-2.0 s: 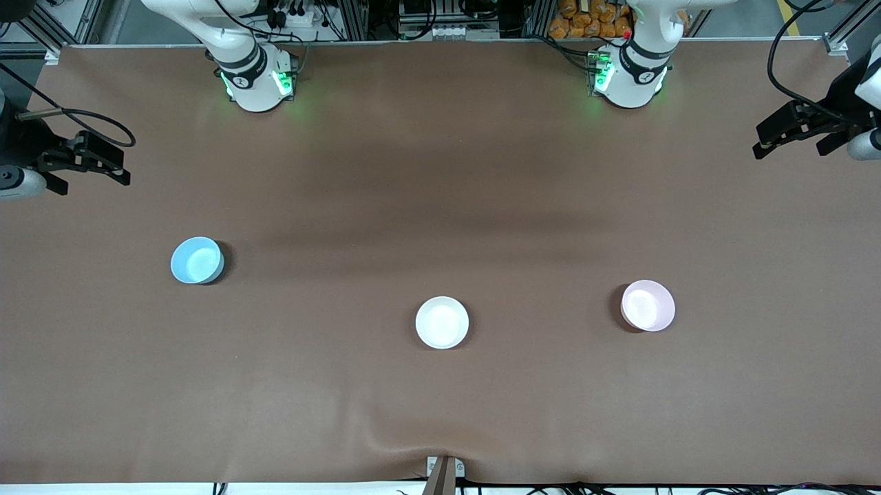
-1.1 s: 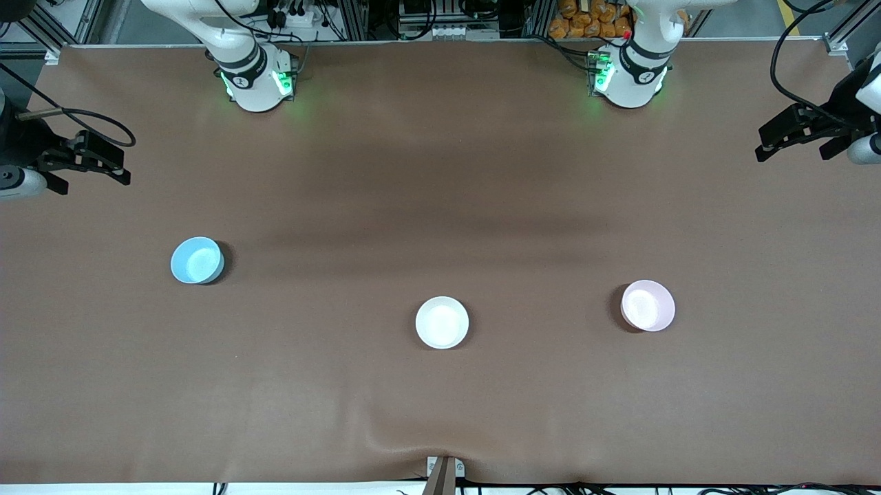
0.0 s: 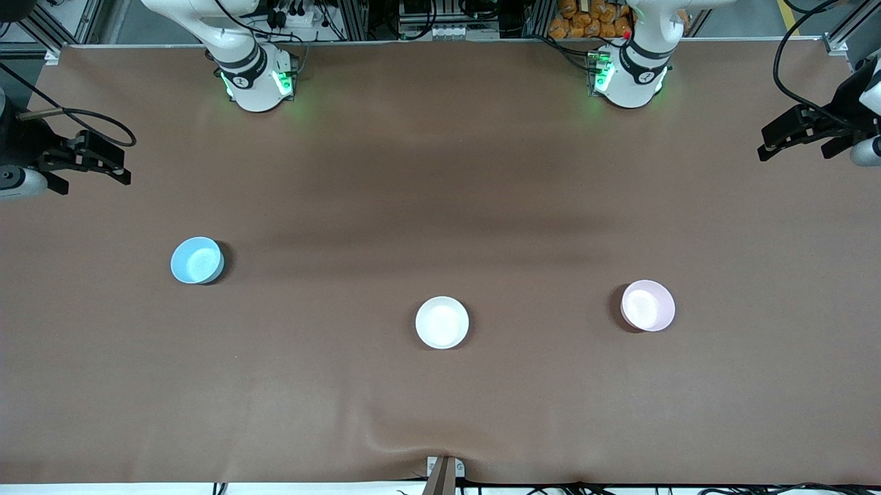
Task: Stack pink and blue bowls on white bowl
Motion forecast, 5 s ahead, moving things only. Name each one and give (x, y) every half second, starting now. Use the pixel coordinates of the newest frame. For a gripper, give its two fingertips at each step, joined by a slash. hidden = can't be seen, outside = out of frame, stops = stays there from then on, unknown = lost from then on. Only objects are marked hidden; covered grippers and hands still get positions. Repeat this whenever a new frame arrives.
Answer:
robot's left gripper: (763, 154)/(823, 149) (764, 154)/(824, 148) (766, 154)/(827, 148) (786, 154)/(846, 145) (795, 151)/(855, 141) (777, 151)/(838, 143) (763, 170)/(821, 163) (707, 279)/(751, 274) (667, 298)/(704, 293) (658, 290)/(678, 287) (656, 292)/(657, 292)

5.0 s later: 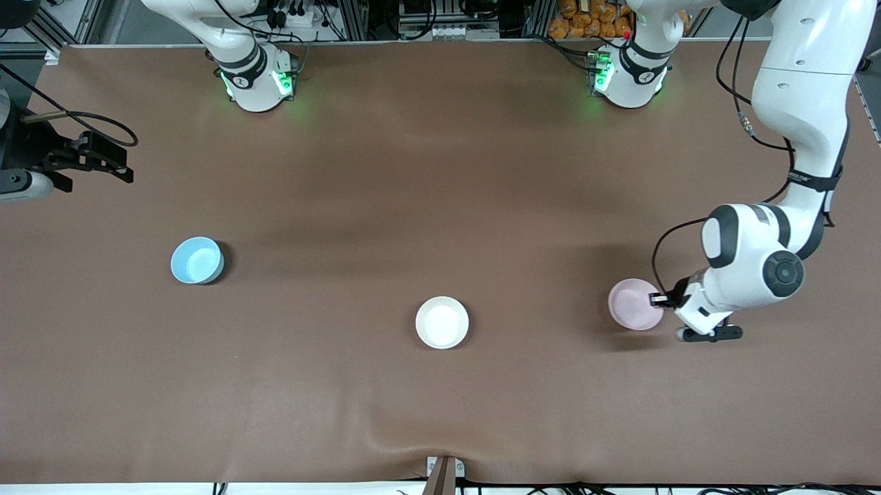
pink bowl: (636, 304) (545, 308) (469, 305) (448, 318) (438, 322) (438, 322) (439, 322) (442, 319) (447, 318) stops
robot's left gripper: (659, 291)/(660, 291) (570, 300)/(571, 300) (492, 296)/(493, 295) (471, 314)/(472, 314) (462, 313)/(463, 313) (462, 312)/(463, 312) (463, 312)/(464, 312) (465, 305)/(466, 305) (455, 309)/(475, 301) (455, 296)/(491, 280) (571, 285)/(613, 262)
robot's right gripper: (74, 186)/(130, 177) (74, 186)/(130, 177) (74, 186)/(130, 177) (74, 186)/(130, 177) (75, 186)/(130, 177) (75, 186)/(130, 177) (75, 186)/(131, 177) (75, 186)/(130, 177) (74, 186)/(130, 177) (69, 192)/(123, 186) (89, 223)/(139, 219)

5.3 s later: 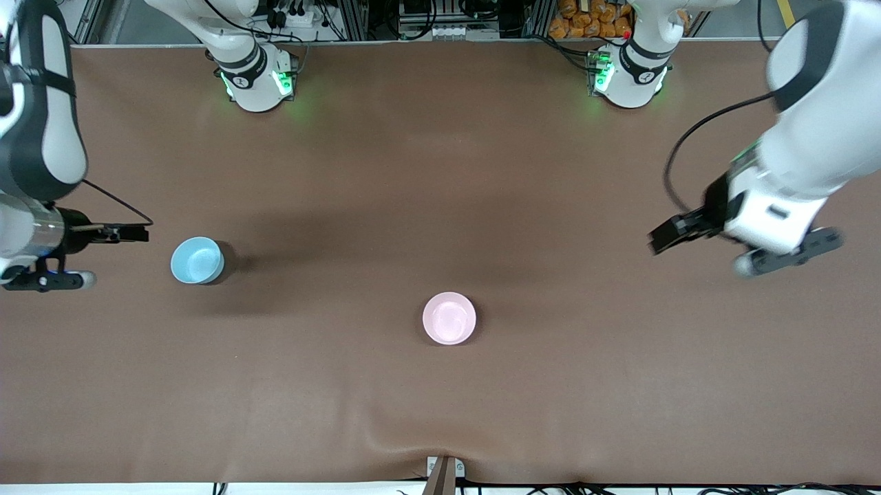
blue bowl: (197, 260) (197, 260) (197, 260) (200, 261) (204, 263) (252, 277) (314, 294) (380, 300) (442, 304) (445, 312) (447, 315)
robot's left gripper: (655, 249)/(704, 231) (712, 212)/(761, 194) (740, 204)/(792, 188) (737, 195)/(790, 180) (737, 187)/(791, 172) (737, 186)/(791, 171) (738, 183)/(793, 168) (739, 178)/(794, 163) stops
robot's right gripper: (101, 237)/(145, 236) (138, 249)/(175, 250) (149, 253)/(176, 252) (167, 259)/(180, 258) (177, 261)/(178, 261) (212, 274)/(213, 274) (296, 282)/(297, 283) (376, 282)/(377, 283) (429, 286)/(430, 286) (432, 293)/(432, 293) (431, 298)/(433, 301)

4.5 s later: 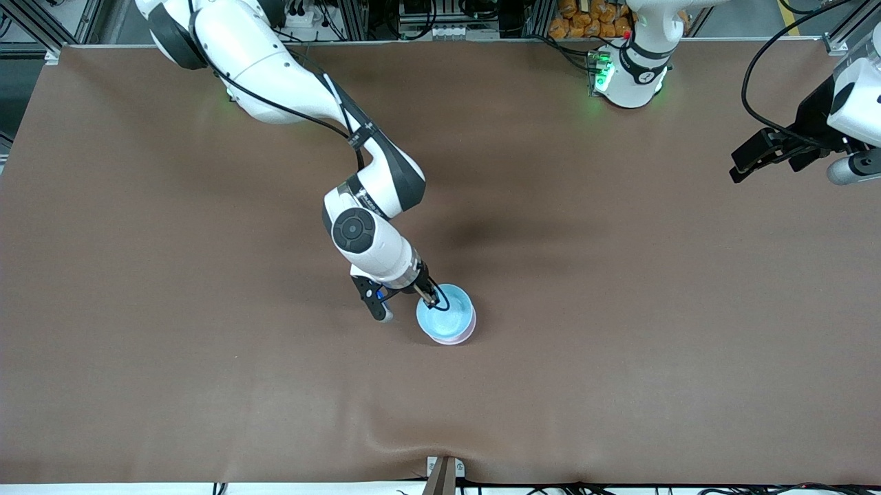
robot's right gripper: (431, 293)/(432, 293) (432, 297)/(433, 300) (423, 296)/(432, 309) (388, 302)/(411, 332) (279, 293)/(311, 320) (175, 257)/(217, 276) (99, 216)/(151, 222) (84, 181)/(138, 182) (49, 169)/(108, 165) (53, 171)/(112, 161) (56, 172)/(115, 161)

